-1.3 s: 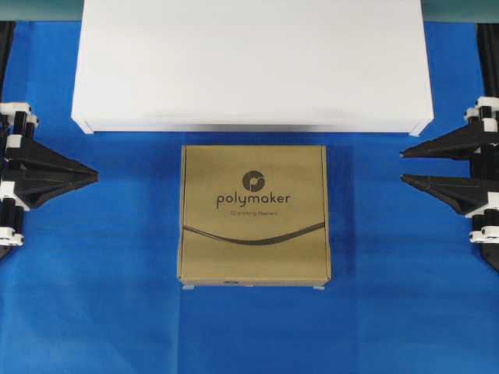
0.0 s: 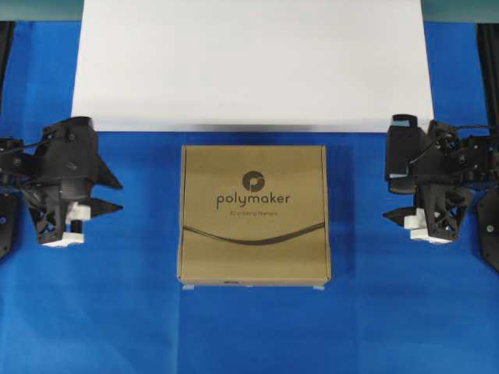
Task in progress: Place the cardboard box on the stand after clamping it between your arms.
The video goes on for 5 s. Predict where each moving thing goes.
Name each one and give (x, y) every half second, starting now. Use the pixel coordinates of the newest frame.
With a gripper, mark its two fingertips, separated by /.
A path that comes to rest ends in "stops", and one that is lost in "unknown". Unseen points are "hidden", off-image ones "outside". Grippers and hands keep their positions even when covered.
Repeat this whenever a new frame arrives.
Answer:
brown Polymaker cardboard box: (254, 215) (254, 215) (254, 215) (254, 212) (254, 209) (254, 204) (254, 182) (253, 159) (253, 136) (252, 105) (252, 75)
robot's left gripper: (128, 184)/(127, 210) (154, 179)/(154, 229) (182, 188)/(181, 235) (194, 185)/(194, 233) (202, 184)/(202, 232) (200, 164)/(199, 218) (195, 147)/(196, 203) (200, 116)/(202, 171) (198, 94)/(201, 149) (199, 54)/(203, 109) (202, 24)/(208, 78)
robot's right gripper: (378, 213)/(379, 182) (373, 231)/(375, 183) (338, 230)/(342, 184) (310, 234)/(313, 188) (310, 234)/(312, 188) (317, 228)/(320, 177) (317, 211)/(320, 157) (319, 181)/(323, 128) (311, 162)/(315, 110) (306, 125)/(310, 74) (307, 97)/(311, 48)

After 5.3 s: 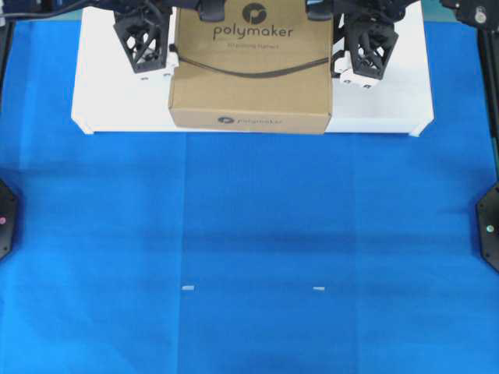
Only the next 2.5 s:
brown Polymaker cardboard box: (252, 55) (254, 46) (255, 40) (254, 42) (252, 42) (248, 44)
robot's left gripper: (200, 12)/(208, 64) (209, 3)/(217, 53) (203, 2)/(212, 51) (199, 0)/(209, 48) outside/(199, 47) outside/(183, 36)
robot's right gripper: (302, 82)/(306, 34) (305, 61)/(305, 13) (298, 66)/(298, 22) (301, 65)/(302, 23) (311, 67)/(313, 26) (326, 64)/(328, 21)

